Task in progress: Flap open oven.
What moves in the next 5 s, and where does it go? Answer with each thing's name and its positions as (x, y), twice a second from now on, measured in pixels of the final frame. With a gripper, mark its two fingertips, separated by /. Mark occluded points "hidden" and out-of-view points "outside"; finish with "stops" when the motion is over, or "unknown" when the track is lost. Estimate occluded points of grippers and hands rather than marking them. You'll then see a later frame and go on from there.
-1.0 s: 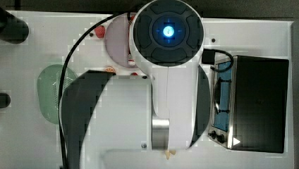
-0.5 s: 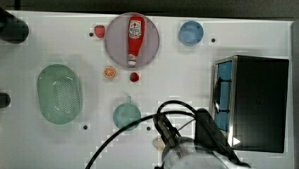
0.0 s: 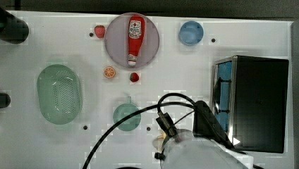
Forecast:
blue oven door with black handle: (222, 96) (222, 96) (222, 96) (222, 96) (222, 96) (222, 96) (219, 95) (208, 95) (199, 93) stops
gripper: (177, 141)/(169, 128) (190, 124)/(182, 116) (221, 105)/(213, 102) (240, 104)/(232, 103) (230, 105)/(223, 104) (231, 102)/(223, 102) (224, 101)/(217, 101) (204, 95)/(197, 96) (183, 97)/(178, 97) (181, 96)/(176, 97) (174, 89)/(169, 88)

